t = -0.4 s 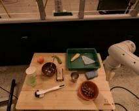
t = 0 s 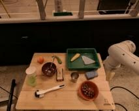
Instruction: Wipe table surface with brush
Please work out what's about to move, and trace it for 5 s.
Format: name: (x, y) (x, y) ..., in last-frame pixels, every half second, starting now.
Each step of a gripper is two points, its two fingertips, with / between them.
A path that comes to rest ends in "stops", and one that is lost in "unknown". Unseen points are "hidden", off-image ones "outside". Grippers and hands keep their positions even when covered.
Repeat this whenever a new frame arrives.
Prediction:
robot's right gripper: (107, 82)/(103, 66) (107, 82)/(103, 66) (107, 82)/(103, 66) (105, 85)/(101, 68) (103, 87)/(98, 70) (101, 89)/(96, 71) (98, 90)/(93, 73) (96, 91)/(90, 73) (91, 92)/(85, 74) (86, 93)/(79, 75) (81, 95)/(74, 78)

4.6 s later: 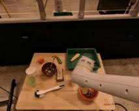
robot's right gripper: (85, 93)/(78, 76) (80, 95)/(73, 78) (78, 96)/(71, 81) (76, 96)/(70, 83) (74, 96)/(69, 85) (73, 96)/(68, 86) (73, 98)/(67, 84) (72, 99)/(65, 83) (71, 99)/(64, 83) (67, 98)/(60, 83) (62, 99)/(55, 85)

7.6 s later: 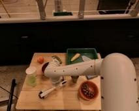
white dish brush: (52, 89) (52, 90) (52, 91) (52, 92) (57, 89) (56, 86) (52, 88) (56, 90) (54, 88) (52, 88) (53, 91)
robot's right gripper: (56, 89)/(56, 89) (57, 88)/(57, 87) (53, 88)/(53, 87) (55, 92)/(55, 91) (62, 89)/(62, 89) (60, 86)/(60, 85) (52, 89)/(52, 89) (58, 91)/(58, 90) (61, 87)/(61, 86) (54, 88)/(54, 87) (57, 91)/(57, 90)

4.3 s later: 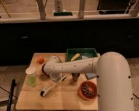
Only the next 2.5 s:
white dish brush: (53, 87) (52, 91) (57, 88) (55, 86) (51, 89) (55, 89)
robot's right gripper: (57, 86)/(57, 86) (55, 91)/(54, 90) (62, 89)/(61, 88) (59, 85)/(59, 85) (53, 88)/(53, 88) (60, 90)/(59, 89)

